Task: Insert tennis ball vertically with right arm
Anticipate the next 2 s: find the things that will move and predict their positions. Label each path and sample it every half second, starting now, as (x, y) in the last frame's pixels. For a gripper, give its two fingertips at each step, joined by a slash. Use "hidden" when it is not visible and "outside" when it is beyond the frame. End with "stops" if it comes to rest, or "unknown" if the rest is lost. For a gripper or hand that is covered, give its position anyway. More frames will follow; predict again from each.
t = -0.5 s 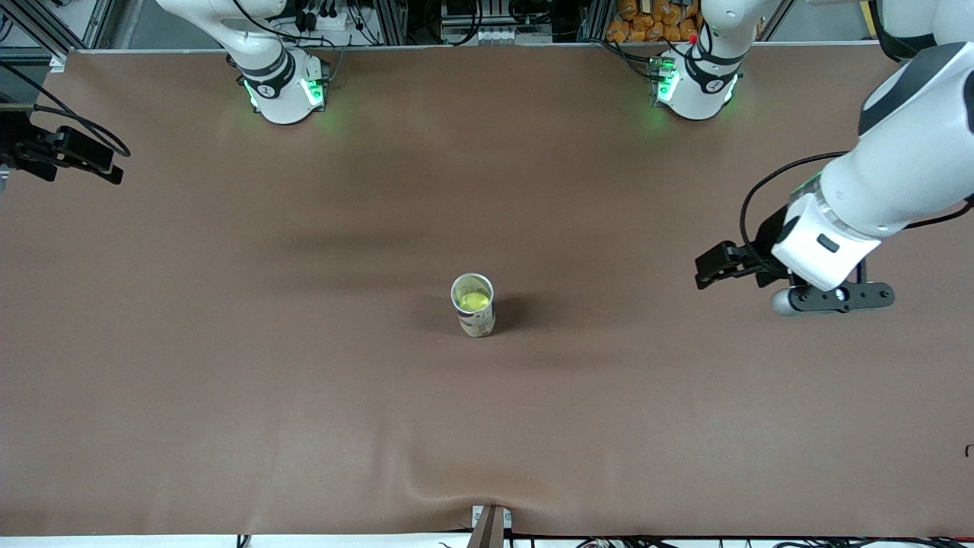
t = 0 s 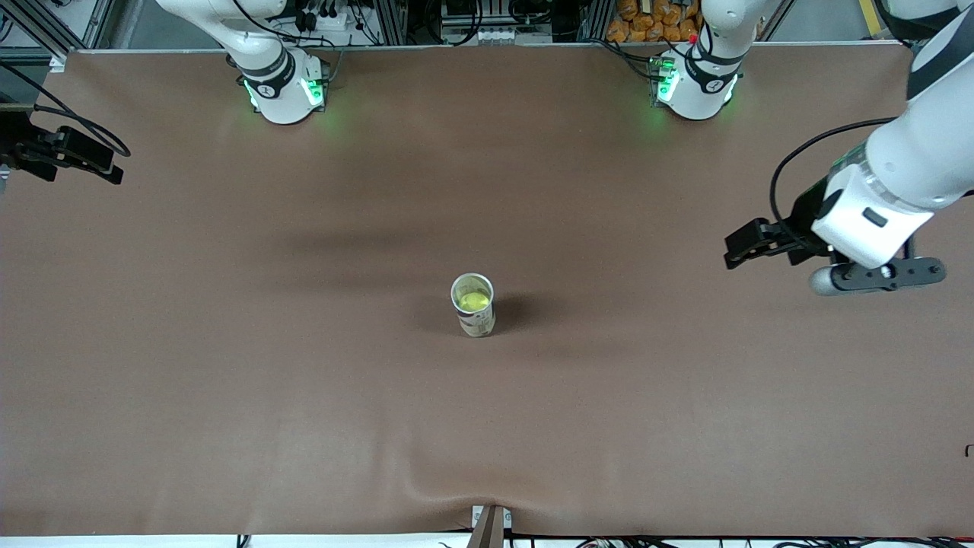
robot's left gripper: (730, 264)/(788, 259) (753, 243)/(818, 234) (813, 205)/(875, 200) (804, 159)/(868, 154) (817, 142)/(883, 133)

